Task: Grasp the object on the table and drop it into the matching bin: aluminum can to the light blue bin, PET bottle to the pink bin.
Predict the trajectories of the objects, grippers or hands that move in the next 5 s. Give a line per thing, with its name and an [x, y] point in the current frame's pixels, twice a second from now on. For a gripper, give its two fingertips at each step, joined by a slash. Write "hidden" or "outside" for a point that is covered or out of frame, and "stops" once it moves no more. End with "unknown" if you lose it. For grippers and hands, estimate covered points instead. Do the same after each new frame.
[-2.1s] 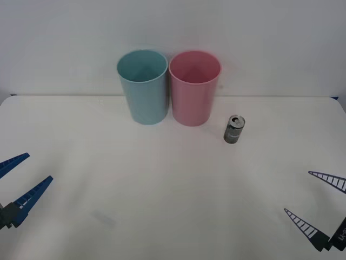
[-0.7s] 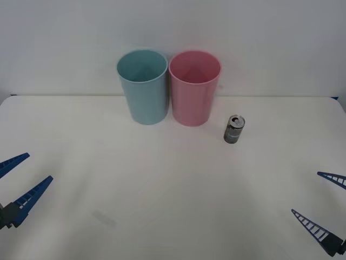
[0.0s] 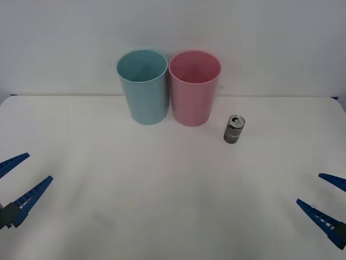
robot's right gripper: [301, 201]/[322, 177] [304, 193]/[324, 170] [301, 193]/[322, 170] [282, 183]/[304, 166] [263, 169]/[288, 157] [248, 159]/[271, 147] [235, 149]/[257, 137] [223, 138]/[244, 127] [220, 134]/[240, 124] [228, 130]/[232, 128] [230, 125]/[231, 125]

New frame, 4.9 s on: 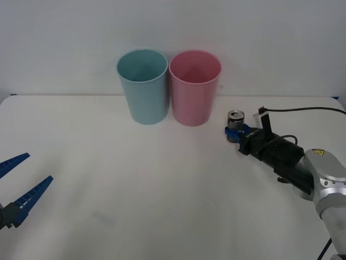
black aluminum soda can: [235, 126] [250, 117] [269, 98] [290, 77] [265, 60] [228, 43] [192, 29] [164, 31] [147, 32] [141, 41] [144, 68]
robot's right gripper: [229, 126]/[230, 125] [242, 117]/[243, 117] [263, 101]/[265, 100] [285, 75]/[287, 74] [254, 50]/[256, 49] [218, 28]/[219, 27] [183, 29]/[185, 29] [154, 32]/[156, 32] [139, 32]/[141, 32] [133, 31]/[135, 30] [128, 33]/[138, 29]

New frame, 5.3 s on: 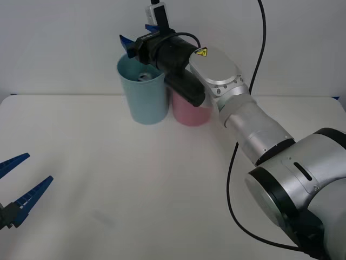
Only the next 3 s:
robot's right gripper: [122, 35]/[144, 27] [124, 39]/[153, 28] [142, 50]/[170, 35] [176, 78]/[202, 57] [223, 117]/[244, 92] [272, 157]/[293, 129] [312, 200]/[333, 168]

